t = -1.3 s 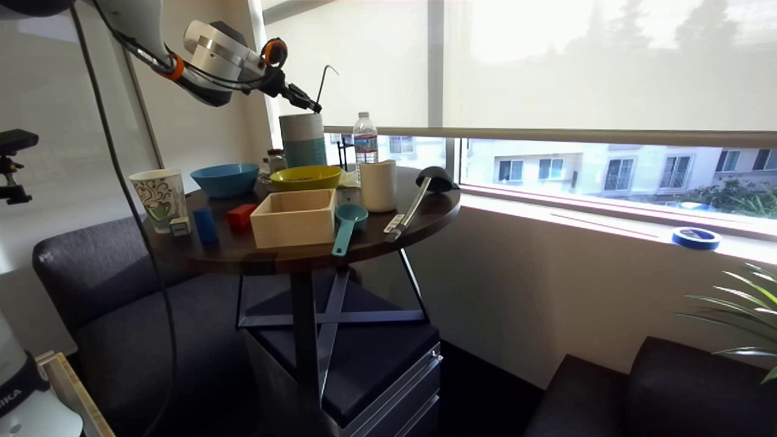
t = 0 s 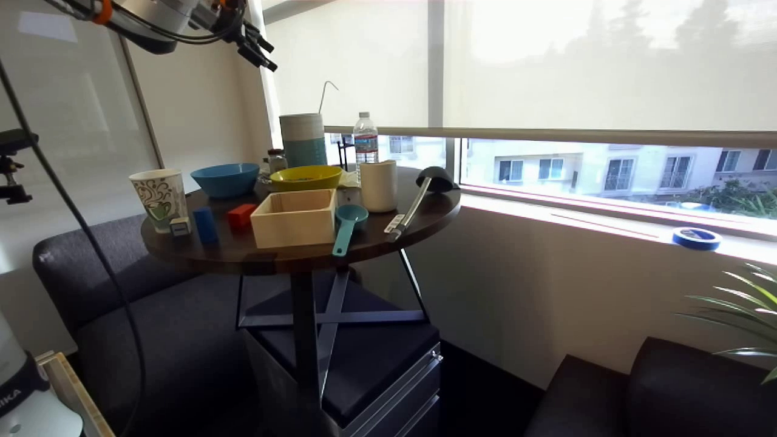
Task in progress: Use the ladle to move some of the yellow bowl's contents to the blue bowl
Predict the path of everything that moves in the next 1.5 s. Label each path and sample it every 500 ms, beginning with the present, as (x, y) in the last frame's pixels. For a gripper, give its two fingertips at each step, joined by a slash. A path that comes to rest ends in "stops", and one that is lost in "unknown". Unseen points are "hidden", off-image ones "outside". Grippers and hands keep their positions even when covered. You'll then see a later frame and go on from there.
gripper: (270, 50)/(273, 68) (235, 52)/(232, 74) (215, 53)/(208, 76) (213, 54)/(206, 77)

